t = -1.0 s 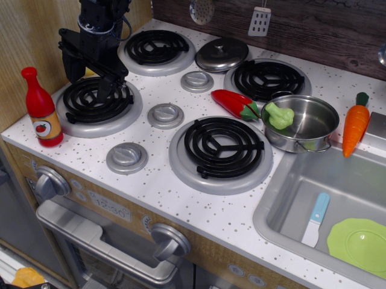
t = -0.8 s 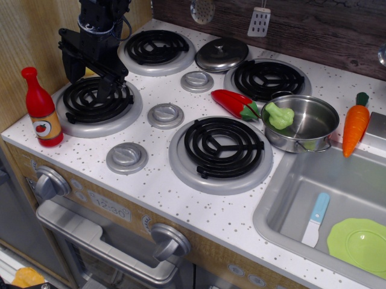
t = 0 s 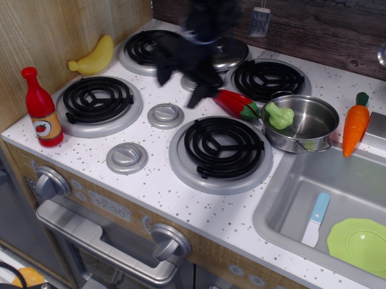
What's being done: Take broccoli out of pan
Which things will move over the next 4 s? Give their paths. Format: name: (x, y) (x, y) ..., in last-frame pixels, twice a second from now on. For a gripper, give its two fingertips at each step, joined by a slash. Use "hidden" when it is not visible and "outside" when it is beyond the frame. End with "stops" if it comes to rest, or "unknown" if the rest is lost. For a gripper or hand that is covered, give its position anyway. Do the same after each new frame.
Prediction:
green toy broccoli: (280, 116) (280, 116) (280, 116) (281, 116) (283, 116) (288, 115) (292, 114) (266, 105) (250, 90)
small steel pan: (300, 123) (300, 123) (300, 123) (300, 123) (300, 123) (307, 121) (313, 119) (287, 109) (283, 104)
red toy chili pepper: (236, 104) (236, 104) (236, 104) (236, 104) (236, 104) (236, 104) (236, 104) (229, 102) (228, 101)
black robot gripper: (162, 84)/(191, 107) (255, 83)/(291, 104) (274, 105)/(311, 121) (261, 105)/(297, 120) (262, 108)/(299, 122) (268, 107)/(303, 123) (272, 108)/(306, 123) (248, 97)/(279, 117) (233, 82)/(263, 104)

